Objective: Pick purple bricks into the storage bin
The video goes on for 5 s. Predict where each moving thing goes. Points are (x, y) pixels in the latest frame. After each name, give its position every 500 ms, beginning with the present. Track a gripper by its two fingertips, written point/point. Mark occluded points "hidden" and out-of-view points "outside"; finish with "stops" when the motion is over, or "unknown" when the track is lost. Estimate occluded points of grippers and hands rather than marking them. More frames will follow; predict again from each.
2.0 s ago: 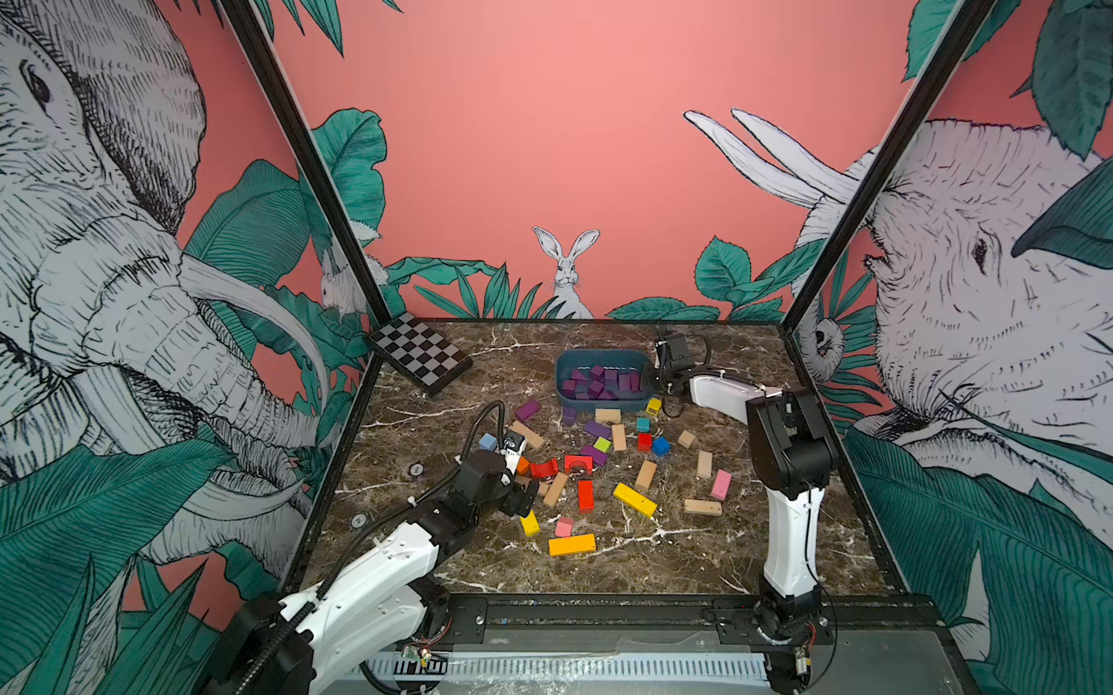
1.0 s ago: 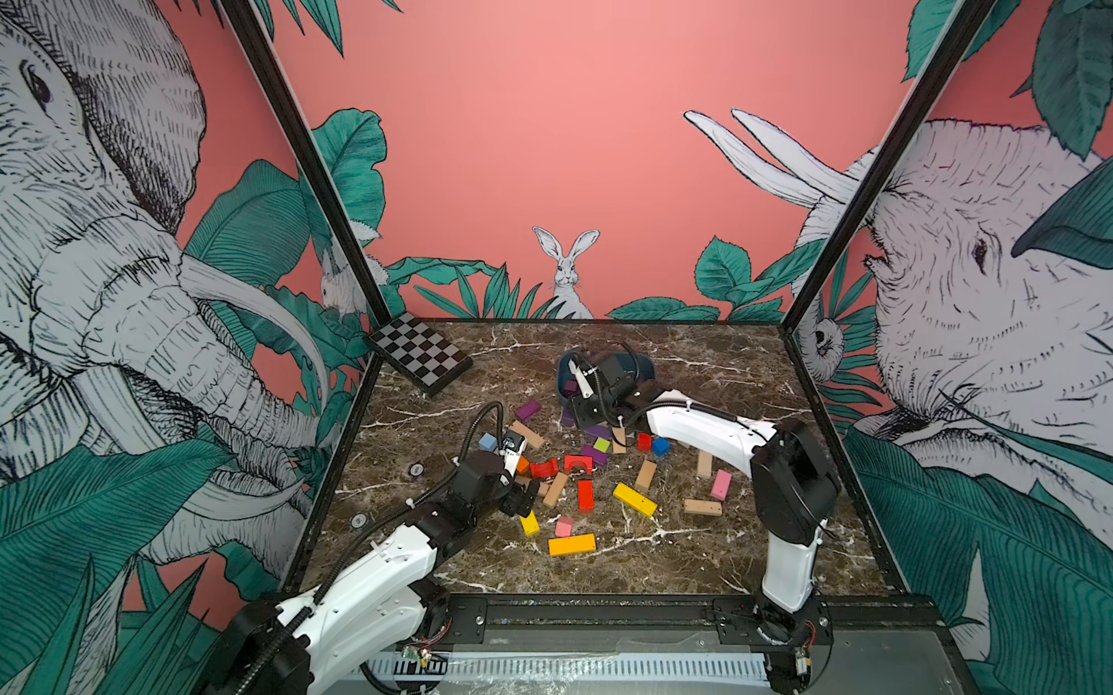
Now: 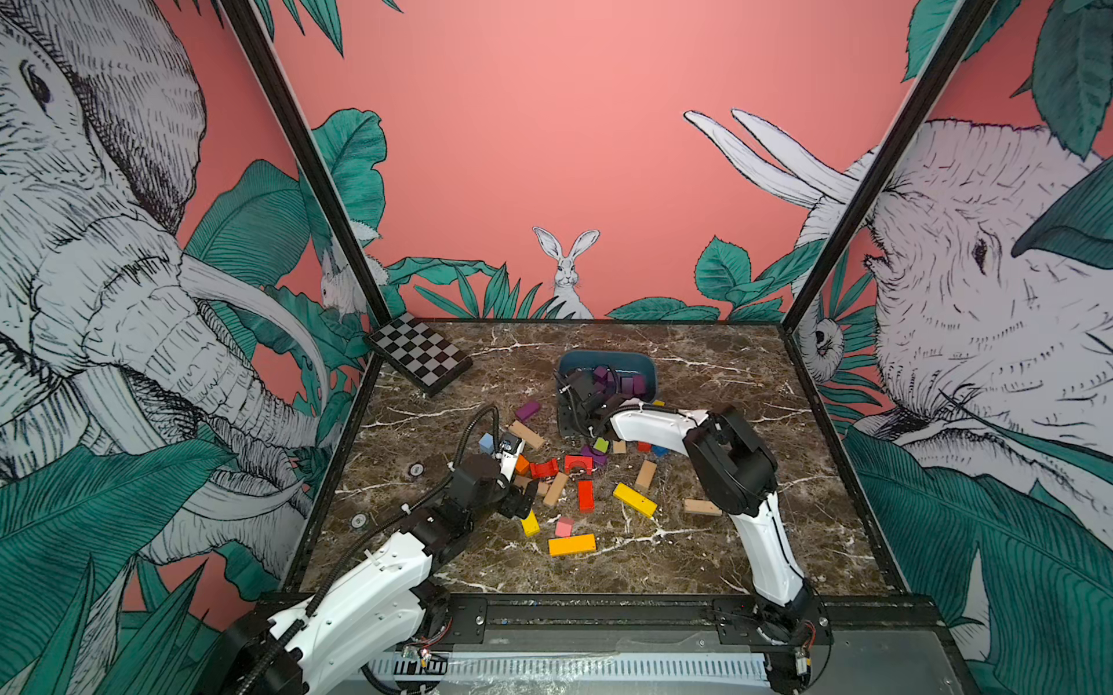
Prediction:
right gripper: (560, 415)/(570, 433) (557, 415)/(567, 429) (553, 409)/(562, 422) (589, 387)/(596, 401) (622, 377)/(629, 391) (633, 379)/(640, 393) (631, 375)/(638, 393) (630, 374)/(637, 391) (616, 390)/(624, 409) (590, 428)/(602, 446) (590, 429)/(603, 445)

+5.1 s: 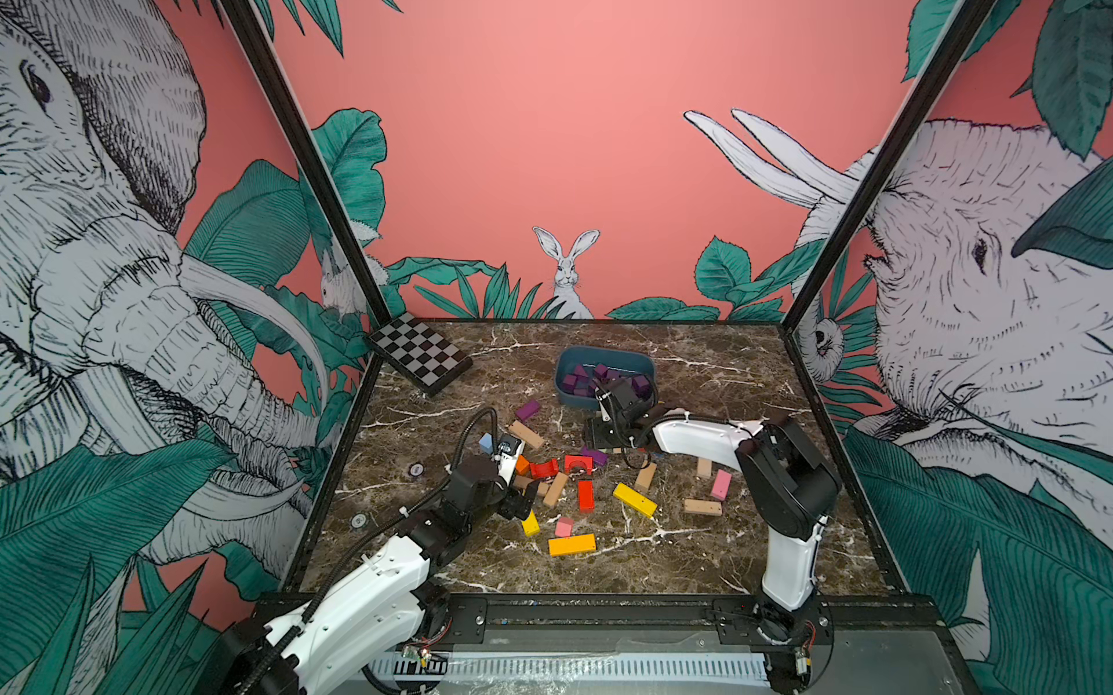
right gripper: (590, 429)/(603, 445) (588, 426)/(601, 439) (584, 421)/(596, 434) (583, 419)/(594, 431) (582, 416)/(593, 429) (581, 410)/(591, 423) (579, 395)/(589, 409) (578, 380)/(587, 394) (581, 384)/(592, 403) (591, 408)/(603, 428) (595, 430)/(608, 451)

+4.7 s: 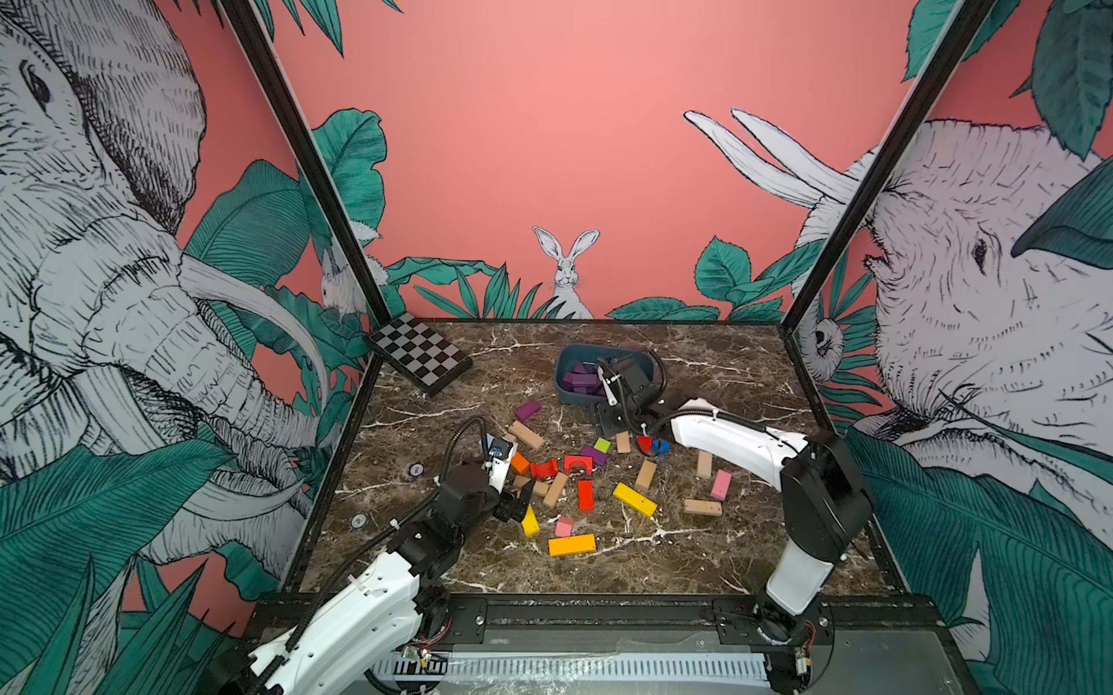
right gripper: (595, 415)/(607, 436) (596, 438)/(609, 458) (593, 452)/(607, 470) (587, 452)/(600, 467) (588, 448)/(602, 464) (577, 440)/(593, 457) (573, 441)/(590, 455) (571, 443)/(586, 455) (584, 422)/(597, 432) (623, 384)/(633, 392) (624, 381)/(632, 392)

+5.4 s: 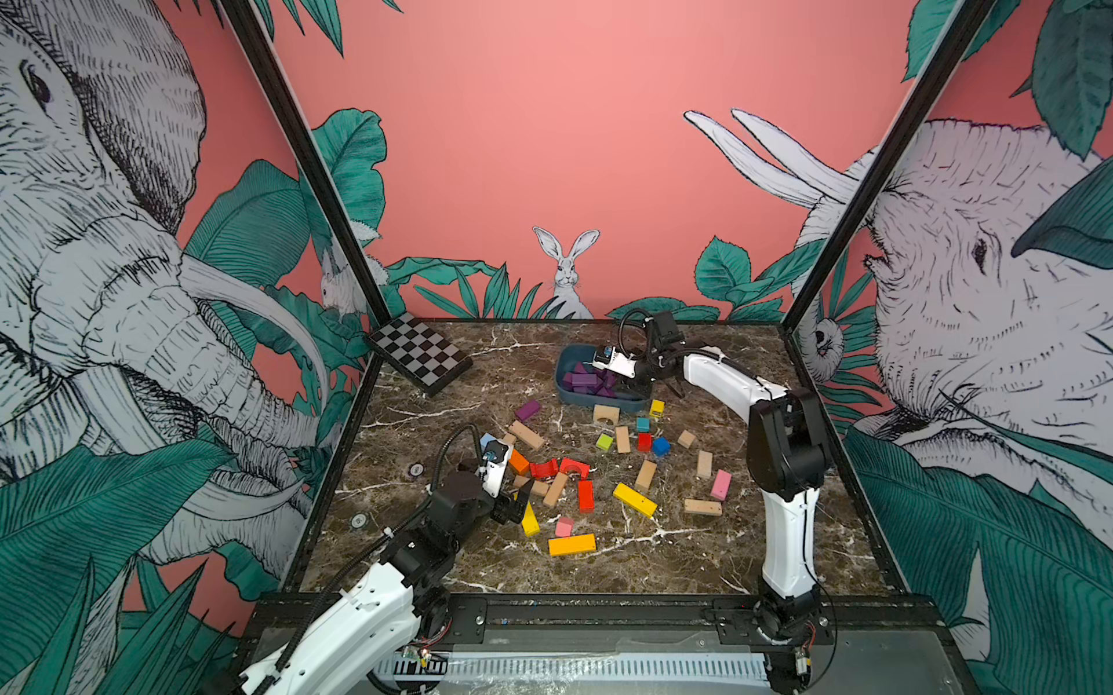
left gripper: (530, 481)/(518, 520) (530, 481)/(518, 520) (530, 481)/(518, 520) (530, 481)/(518, 520) (528, 475)/(517, 512) (524, 451)/(525, 479) (522, 414)/(541, 429) (520, 408)/(541, 419) (517, 409)/(536, 419) stops
right gripper: (623, 381)/(628, 393) (621, 380)/(626, 394) (619, 375)/(624, 393) (639, 386)/(650, 405) (649, 426)/(663, 448) (653, 465)/(668, 490) (658, 486)/(674, 512) stops

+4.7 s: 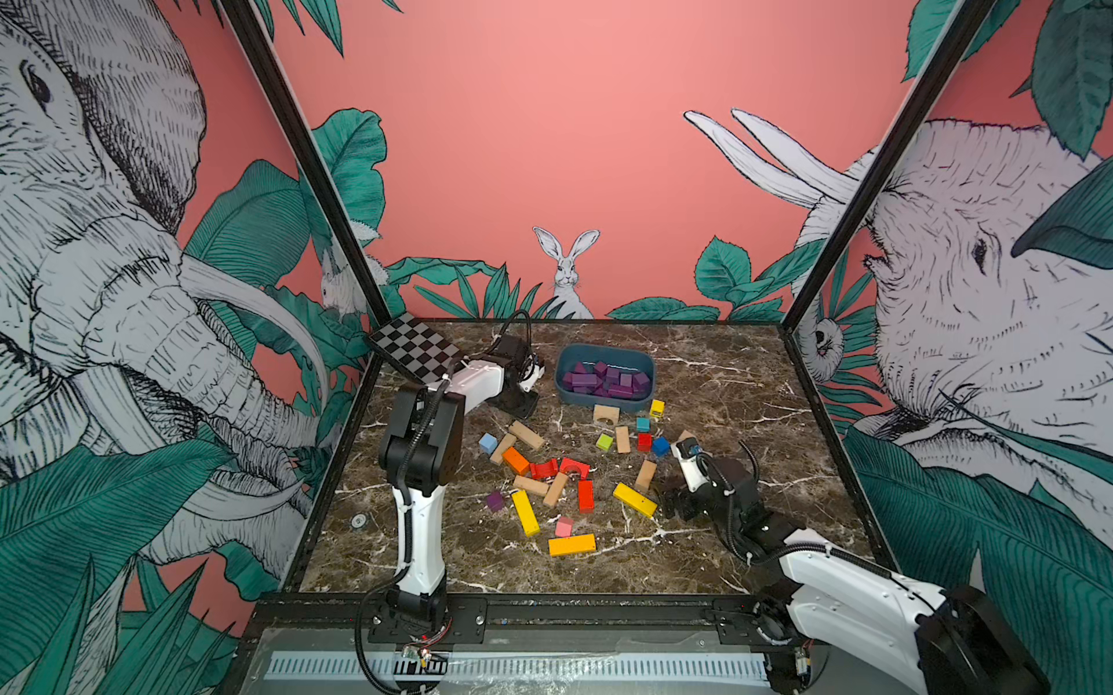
left gripper: (518, 407)/(532, 415) (515, 401)/(529, 410) (550, 372)/(560, 382) (572, 376)/(579, 387) (589, 379)/(593, 392) (595, 382)/(598, 395) (595, 381)/(598, 396) (596, 378)/(599, 395) (583, 383)/(589, 400) (541, 431)/(547, 451) (503, 487)/(513, 512)

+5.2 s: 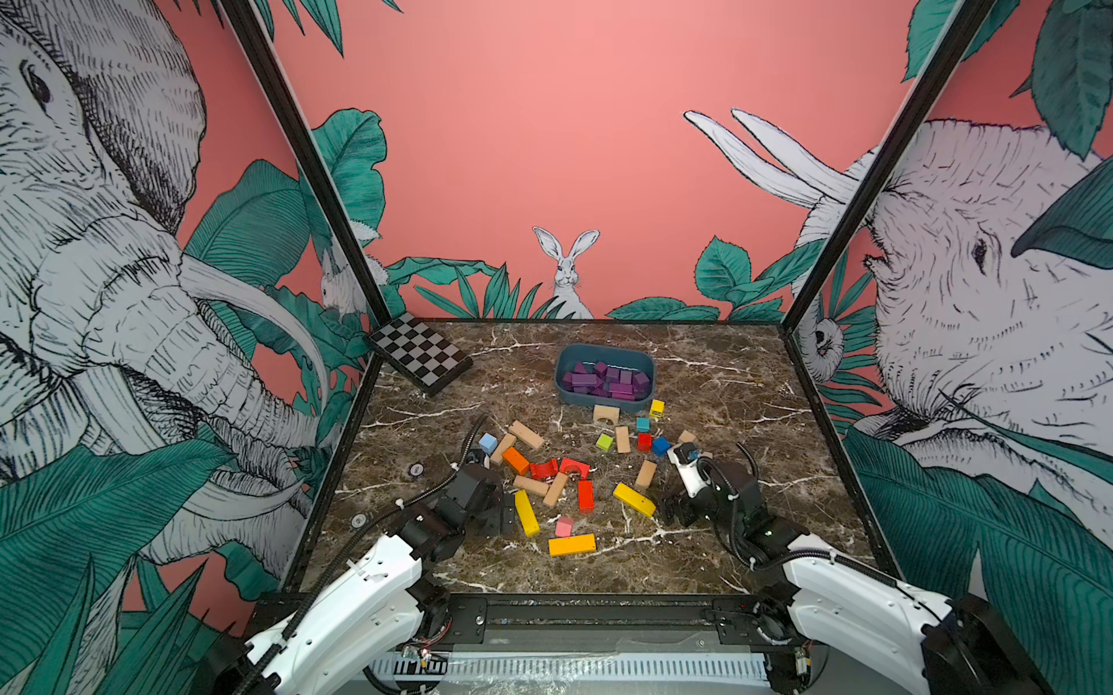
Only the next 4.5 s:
left gripper: (494, 500)/(510, 526) (490, 502)/(506, 523) (492, 500)/(506, 516) (492, 500)/(506, 514) (497, 495)/(511, 509) (523, 446)/(537, 459) (584, 389)/(598, 397) (614, 386)/(628, 393) stops

